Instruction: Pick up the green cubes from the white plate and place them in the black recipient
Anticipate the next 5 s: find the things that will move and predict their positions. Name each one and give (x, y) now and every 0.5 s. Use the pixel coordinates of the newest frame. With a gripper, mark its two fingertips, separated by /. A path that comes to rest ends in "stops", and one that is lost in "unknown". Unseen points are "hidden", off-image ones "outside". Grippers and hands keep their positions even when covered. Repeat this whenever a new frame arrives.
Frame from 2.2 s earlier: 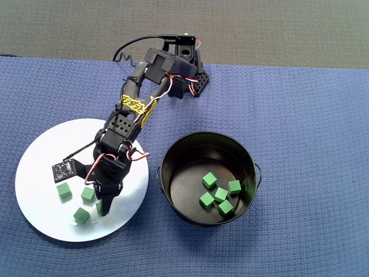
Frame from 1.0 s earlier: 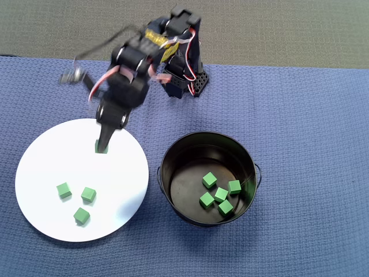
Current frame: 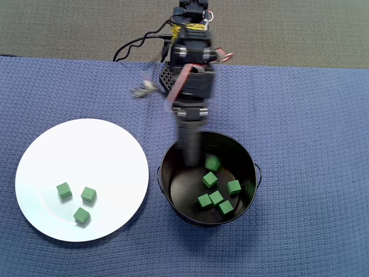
green cube: (213, 163) (202, 164) (194, 165) stops
green cube: (88, 194) (88, 194) (88, 194) (88, 194) (88, 194) (88, 194) (88, 194) (88, 194) (84, 192) (83, 179) (135, 173)
gripper: (179, 150)/(187, 165) (96, 143)/(96, 143) (87, 165)/(91, 173) (78, 176)/(93, 186) (71, 184)/(87, 195) (75, 187)/(91, 198) (80, 191)/(95, 200) (78, 195)/(92, 204) (78, 195)/(80, 196) (78, 183)/(80, 185) (127, 177)/(130, 178)

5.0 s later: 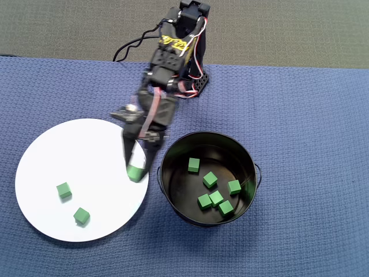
green cube: (135, 173) (164, 170) (193, 167) (216, 164) stops
green cube: (81, 216) (81, 216) (81, 216) (81, 216) (81, 216) (81, 216) (81, 216) (80, 215) (79, 213) (81, 209) (95, 191)
gripper: (127, 177)/(130, 178) (224, 177)/(227, 177) (208, 177)/(231, 178) (124, 186)/(138, 195) (76, 188)/(84, 200) (63, 201)/(75, 212) (67, 210)/(82, 220) (72, 214)/(85, 224) (71, 217)/(84, 226) (72, 216)/(74, 218) (64, 200)/(65, 201)

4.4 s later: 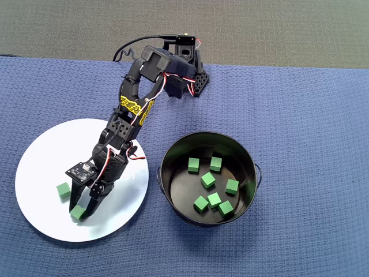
green cube: (78, 212) (93, 194) (107, 177) (186, 174) (221, 182) stops
green cube: (208, 180) (208, 180) (208, 180) (207, 177) (204, 166) stops
green cube: (214, 200) (214, 200) (214, 200) (213, 202) (210, 209) stops
gripper: (72, 216)/(74, 218) (67, 207)/(69, 208) (99, 181)/(101, 182) (189, 176)/(192, 176) (171, 183)/(193, 188) (66, 170)/(83, 185) (47, 166)/(64, 186) (54, 179)/(69, 196) (59, 184)/(75, 200) (62, 186)/(78, 201) (58, 190)/(72, 203)

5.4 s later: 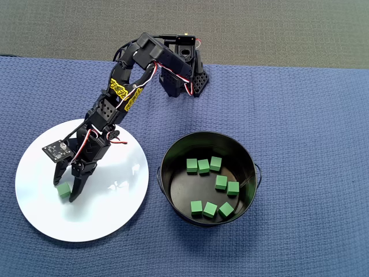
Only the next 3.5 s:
green cube: (64, 190) (60, 186) (93, 171) (126, 156) (151, 151) (163, 160) (176, 169) (183, 175)
green cube: (196, 208) (196, 208) (196, 208) (196, 208) (196, 209) (197, 212) (197, 214) (198, 216)
gripper: (54, 189)/(63, 198) (55, 188)/(57, 191) (59, 184)/(60, 185) (82, 159)/(83, 161) (187, 148)/(188, 149) (199, 161)/(200, 170) (182, 129)/(182, 134) (176, 126)/(175, 128)

